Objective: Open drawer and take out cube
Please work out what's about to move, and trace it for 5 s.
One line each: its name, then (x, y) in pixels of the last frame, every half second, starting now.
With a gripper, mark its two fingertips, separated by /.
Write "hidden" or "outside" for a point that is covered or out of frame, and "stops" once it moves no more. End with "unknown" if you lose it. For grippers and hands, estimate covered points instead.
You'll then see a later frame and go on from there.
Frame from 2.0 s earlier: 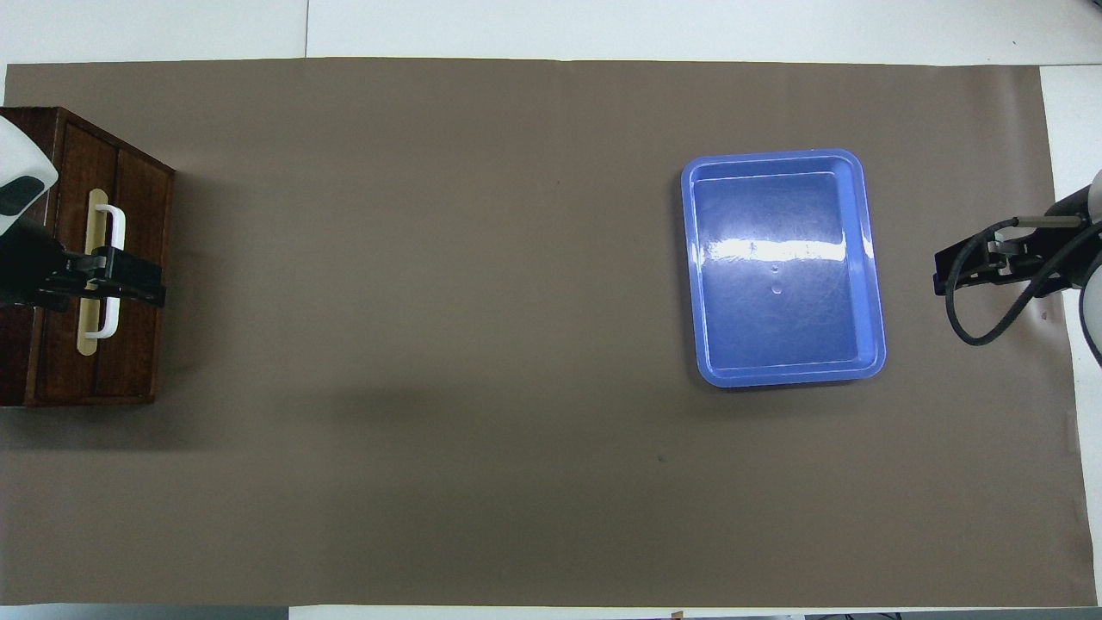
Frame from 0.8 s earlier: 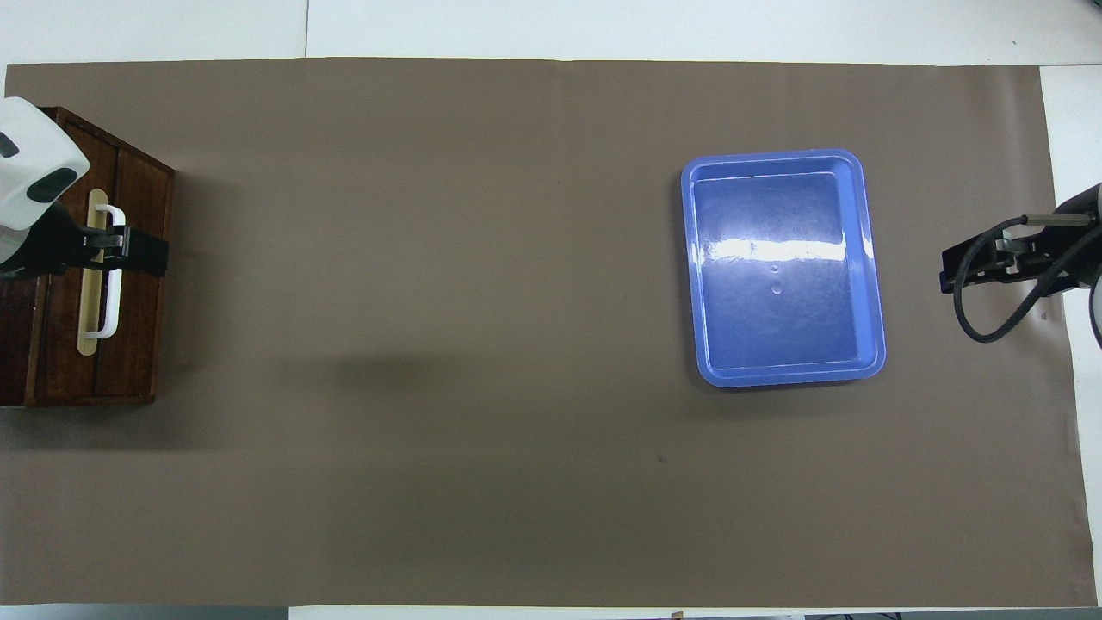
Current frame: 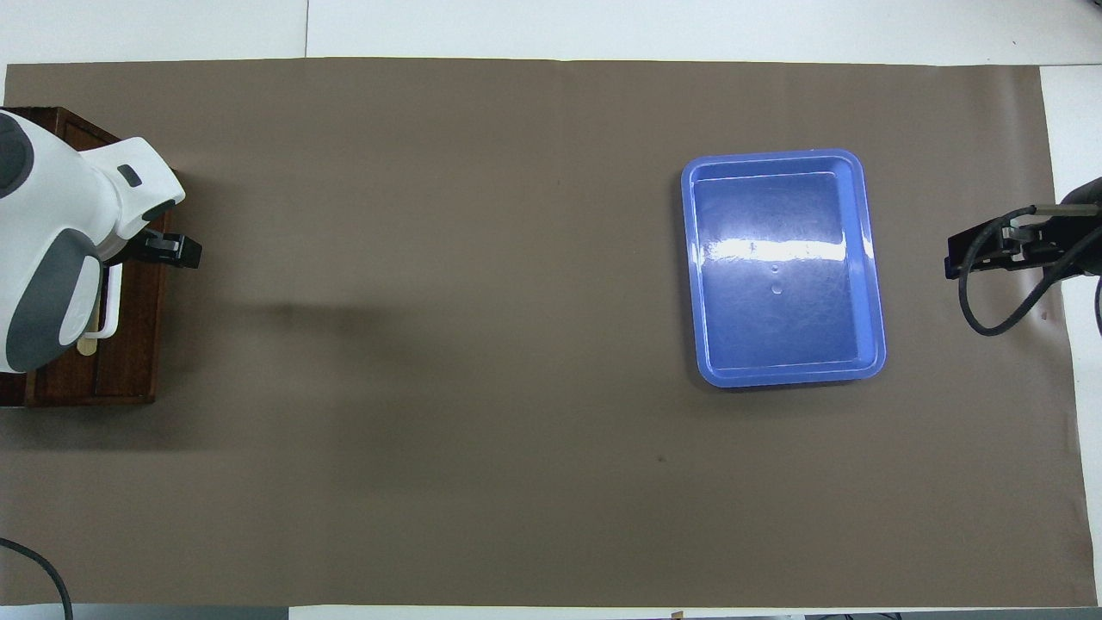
wooden drawer with white handle: (72, 265) (72, 265) (78, 265) (93, 263) (115, 263) (127, 263) stops
robot's left gripper: (173, 255)/(88, 241) (175, 265)/(96, 248) (194, 263)/(118, 245) (246, 257)/(172, 244) (282, 256)/(211, 248) (294, 254)/(222, 247) (276, 234)/(198, 231) (192, 199)/(111, 226) (117, 214)/(67, 279) (103, 238)/(90, 310) (119, 247)/(119, 318)
robot's right gripper: (1045, 271)/(953, 268) (1045, 272)/(953, 265) (1045, 272)/(952, 265) (1042, 276)/(950, 264) (1010, 280)/(925, 244) (885, 264)/(828, 203) (757, 269)/(733, 194) (716, 278)/(700, 205) (710, 282)/(694, 208) (691, 289)/(674, 216) (690, 290)/(673, 217)

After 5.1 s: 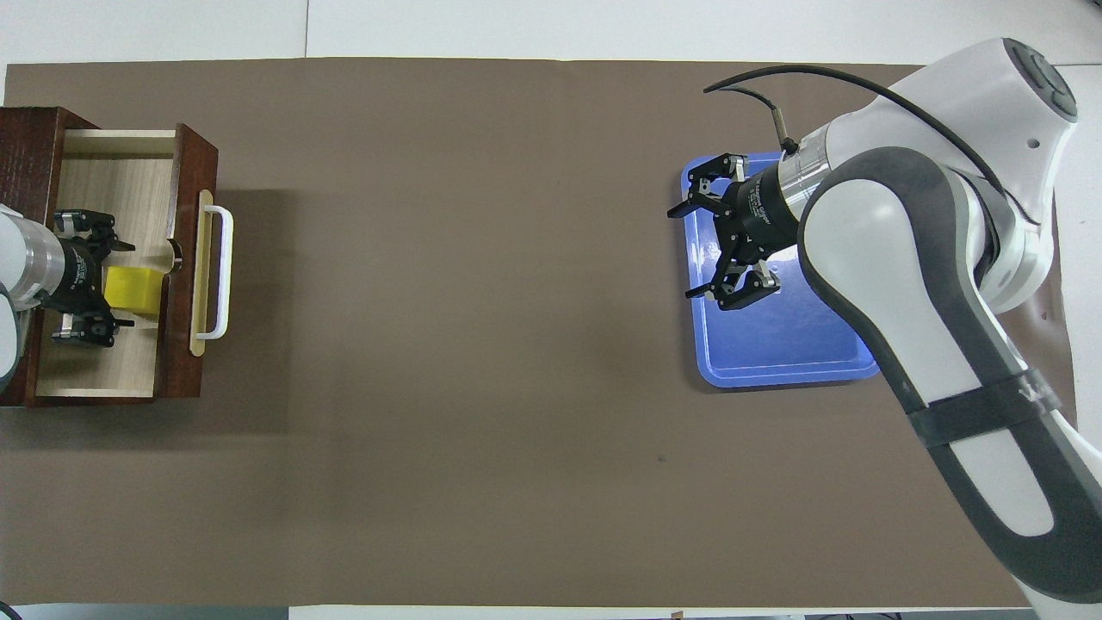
yellow cube: (133, 289) (129, 273) (171, 231) (301, 236) (352, 247) (455, 278) (456, 281) (463, 281) (478, 279) (491, 279) (492, 276)
robot's left gripper: (120, 248)/(122, 318) (122, 258)/(126, 298) (157, 212)/(158, 256) (291, 219)/(298, 262) (399, 244)/(406, 286) (438, 261)/(443, 303) (441, 262)/(446, 303) (450, 260)/(456, 301) (472, 264)/(478, 304) stops
robot's right gripper: (691, 290)/(674, 217) (694, 290)/(678, 217) (697, 289)/(681, 216) (698, 290)/(682, 217) (695, 291)/(678, 218) (668, 304)/(647, 231) (626, 308)/(603, 237) (580, 281)/(562, 211) (533, 283)/(519, 212) (521, 287)/(507, 216) (532, 290)/(518, 221)

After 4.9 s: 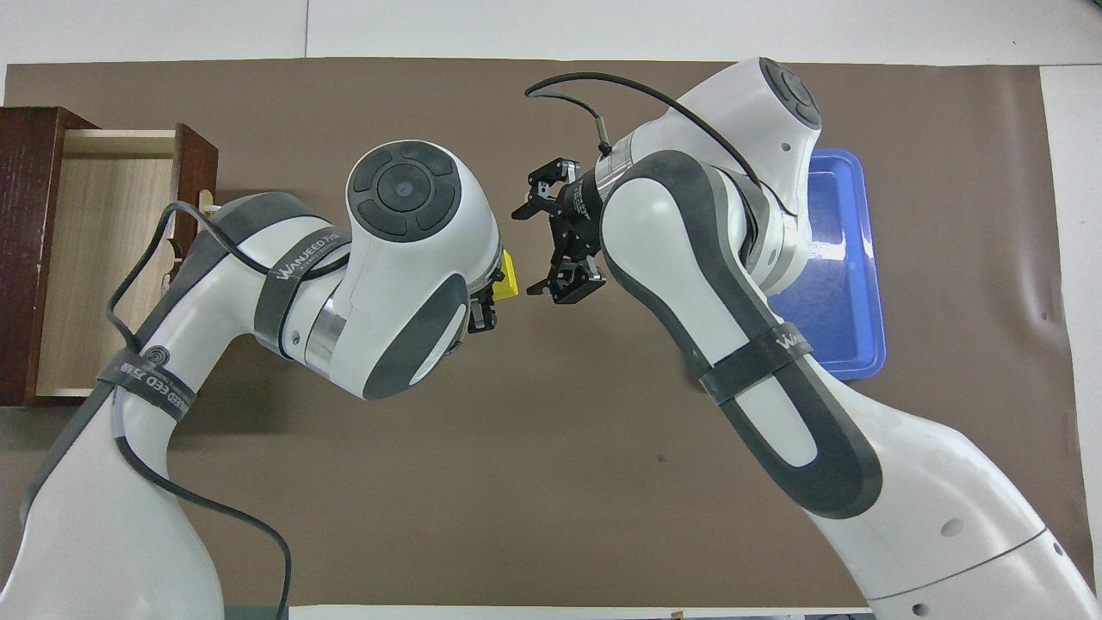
yellow cube: (492, 277) (492, 274) (492, 272) (491, 270) (490, 268) (490, 267) (490, 266) (499, 259) (598, 239) (720, 239) (774, 264)
robot's left gripper: (475, 258)/(483, 297) (474, 254)/(484, 294) (474, 254)/(483, 293) (473, 253)/(482, 293) (472, 252)/(482, 292) (472, 252)/(482, 292) (470, 235)/(485, 295) (417, 214)/(434, 286) (341, 215)/(350, 285) (257, 208)/(260, 277) (223, 205)/(223, 275)
robot's right gripper: (532, 287)/(517, 219) (526, 295)/(512, 226) (523, 304)/(507, 235) (514, 307)/(497, 238) (506, 287)/(497, 245) (506, 286)/(497, 246) (508, 285)/(500, 244) (519, 275)/(511, 234) (657, 238)/(649, 198) (750, 264)/(744, 227) (797, 284)/(794, 248)

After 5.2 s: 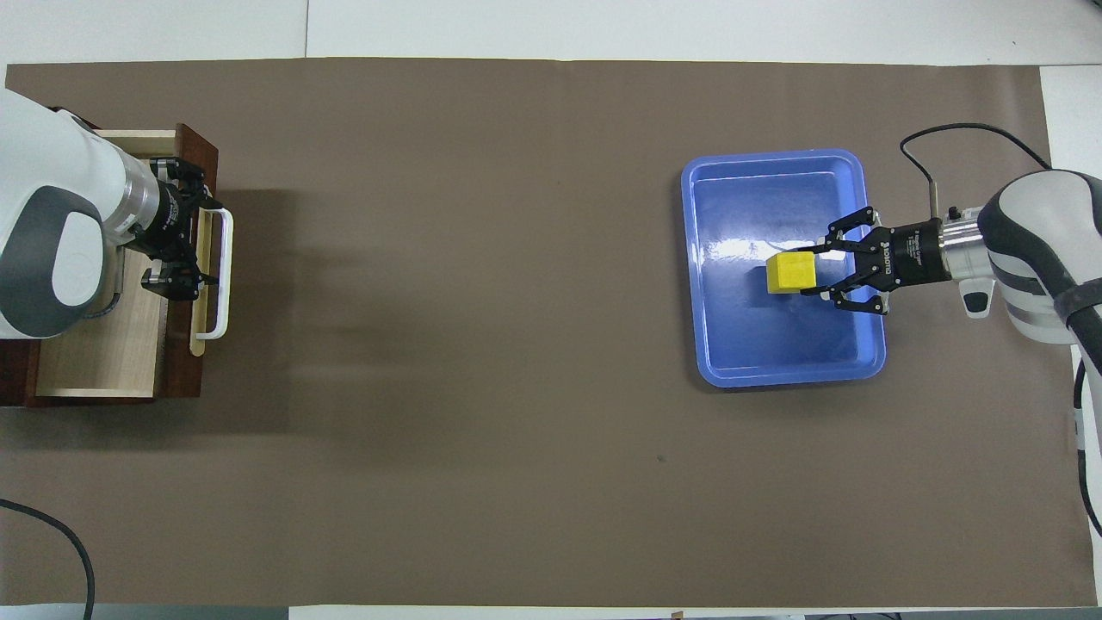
wooden drawer with white handle: (127, 263) (126, 263) (100, 264) (81, 265) (72, 265) stops
robot's left gripper: (209, 206)/(207, 275) (190, 211)/(184, 280) (140, 211)/(133, 280) (108, 214)/(99, 284) (85, 215)/(74, 285) (86, 211)/(68, 282) (144, 241)/(78, 300) (170, 280)/(82, 310) (197, 292)/(108, 308) (184, 293)/(92, 301) (169, 286)/(77, 294)
robot's right gripper: (801, 289)/(798, 253) (800, 297)/(796, 263) (794, 300)/(790, 266) (800, 311)/(793, 254) (827, 292)/(816, 226) (867, 302)/(831, 231) (968, 299)/(892, 257) (1010, 290)/(922, 278) (1011, 295)/(923, 297) (1023, 294)/(933, 299) (1025, 294)/(934, 299)

